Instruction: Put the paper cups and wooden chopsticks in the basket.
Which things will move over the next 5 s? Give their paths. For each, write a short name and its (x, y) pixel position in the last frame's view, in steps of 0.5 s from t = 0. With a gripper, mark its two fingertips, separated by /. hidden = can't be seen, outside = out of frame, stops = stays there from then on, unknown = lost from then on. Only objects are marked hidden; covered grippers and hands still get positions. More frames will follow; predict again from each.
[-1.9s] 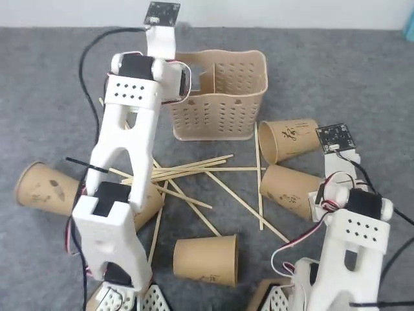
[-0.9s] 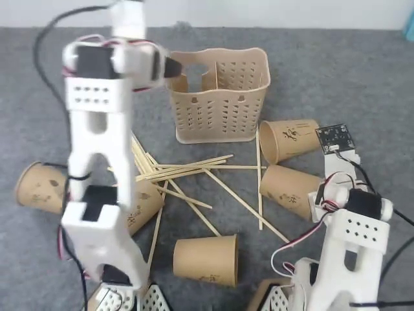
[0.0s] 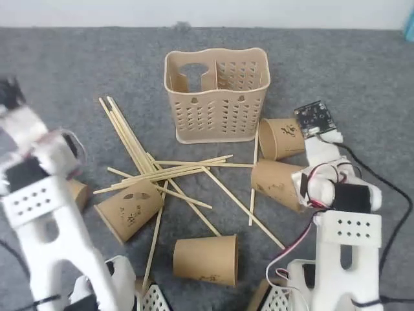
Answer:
brown paper cup: (281, 184) (287, 189) (285, 188) (282, 188) (277, 188) (275, 187) (276, 185) (276, 185) (276, 185) (253, 178) (235, 170)
wooden chopstick: (254, 172) (254, 172) (254, 172) (253, 172) (249, 172) (248, 172) (248, 172) (248, 172) (248, 172) (239, 154) (239, 148)
wooden chopstick: (209, 164) (209, 164) (209, 164) (209, 164) (208, 165) (207, 165) (207, 165) (207, 165) (207, 165) (205, 158) (207, 154)
wooden chopstick: (243, 207) (243, 207) (243, 209) (243, 210) (231, 214) (225, 216) stops
left gripper: (47, 165)/(70, 152) (73, 186)/(87, 178) stops
right gripper: (304, 189)/(312, 186) (304, 190)/(312, 187) (303, 193)/(310, 190) (301, 197)/(309, 194) (300, 195)/(308, 191) (308, 193)/(315, 189) (320, 192)/(328, 189) (300, 190)/(308, 187) (307, 194)/(314, 192) (277, 189)/(284, 186) (245, 176)/(252, 172)

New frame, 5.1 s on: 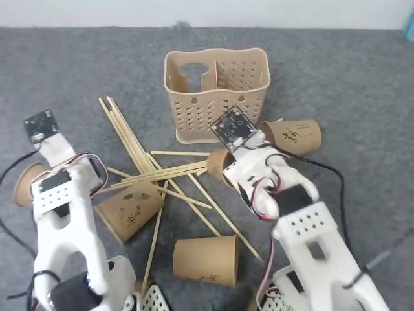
brown paper cup: (232, 168) (230, 161) (230, 160) (230, 160) (230, 163) (233, 166) (252, 142) (257, 94) (247, 73) (244, 67) (245, 67)
right gripper: (238, 174)/(246, 169) (220, 148)/(227, 143) (234, 136)/(242, 132) (244, 153)/(260, 148) (246, 160)/(258, 156) (249, 163)/(256, 160) (268, 131)/(275, 127) (277, 81)/(287, 76) (269, 66)/(278, 63) (266, 62)/(278, 58) (275, 73)/(289, 69)

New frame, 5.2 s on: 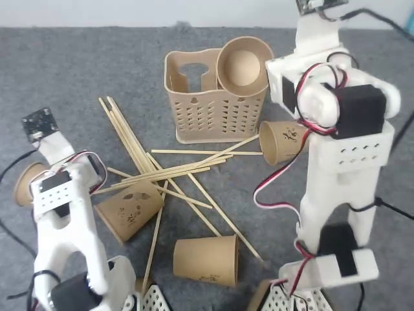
brown paper cup: (245, 67) (245, 67) (245, 67) (245, 67) (245, 67) (245, 67) (245, 66) (243, 69) (241, 75) stops
right gripper: (280, 81)/(294, 77) (273, 115)/(281, 112) (258, 124)/(265, 122) (243, 118)/(249, 116) (240, 112)/(245, 111) (245, 106)/(250, 105) (252, 97)/(258, 95) (265, 81)/(270, 80) (283, 88)/(289, 87) (282, 122)/(287, 121) (284, 125)/(289, 125)

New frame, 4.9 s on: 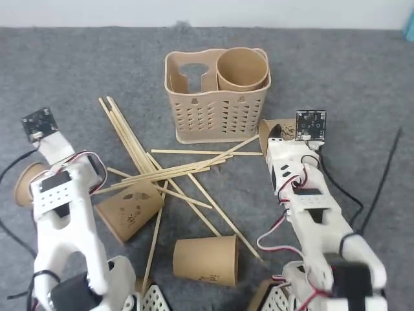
brown paper cup: (288, 138) (293, 147) (296, 150) (296, 150) (296, 150) (296, 150) (316, 132) (334, 104) stops
right gripper: (276, 126)/(280, 125) (319, 124)/(325, 124) (320, 123)/(326, 122) (273, 148)/(278, 147) (257, 172)/(262, 171) (266, 170)/(272, 168) (304, 140)/(310, 140) (333, 93)/(340, 94) (339, 90)/(347, 93) (340, 98)/(353, 103) (343, 99)/(357, 105)

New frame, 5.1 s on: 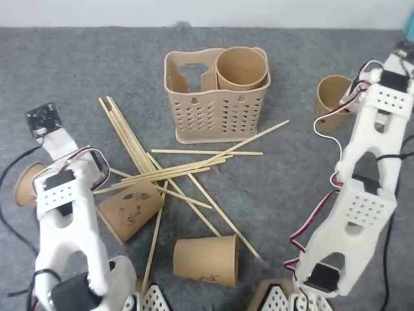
brown paper cup: (334, 104) (345, 90) (338, 41) (274, 33) (253, 49) (250, 55) (241, 69) stops
left gripper: (77, 180)/(89, 173) (77, 180)/(89, 173) (77, 180)/(89, 173) (77, 180)/(89, 173) (77, 180)/(89, 173) (77, 180)/(89, 173) (77, 180)/(89, 173) (75, 181)/(87, 174) (75, 181)/(87, 174) (76, 182)/(88, 174) (68, 182)/(80, 175)
right gripper: (343, 99)/(358, 106) (355, 91)/(362, 95) (348, 54)/(355, 59) (289, 48)/(296, 52) (267, 62)/(274, 66) (262, 67)/(275, 74) (261, 78)/(278, 85) (275, 126)/(290, 129) (282, 182)/(295, 183) (293, 203)/(304, 203) (294, 208)/(304, 208)

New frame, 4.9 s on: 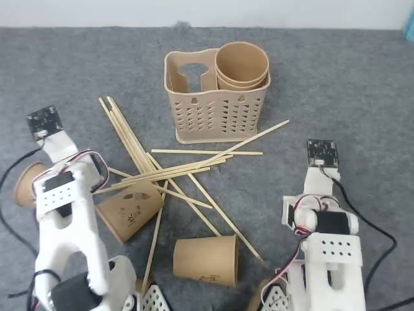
brown paper cup: (51, 190) (51, 190) (56, 193) (70, 198) (77, 203) (84, 208) hidden hidden (102, 191) hidden (96, 202)
brown paper cup: (129, 211) (129, 211) (131, 212) (135, 214) (139, 219) (144, 223) (147, 226) stops
wooden chopstick: (152, 181) (152, 181) (154, 182) (159, 185) (162, 186) (164, 188) (166, 189) (166, 189) (167, 192) stops
left gripper: (77, 182)/(89, 175) (30, 183)/(42, 173) (11, 185)/(22, 175) (35, 189)/(44, 180) (57, 194)/(67, 189) (78, 200)/(91, 198) (94, 206)/(107, 207) (95, 206)/(109, 208) (97, 190)/(117, 187) (93, 181)/(118, 174) (96, 177)/(118, 173)

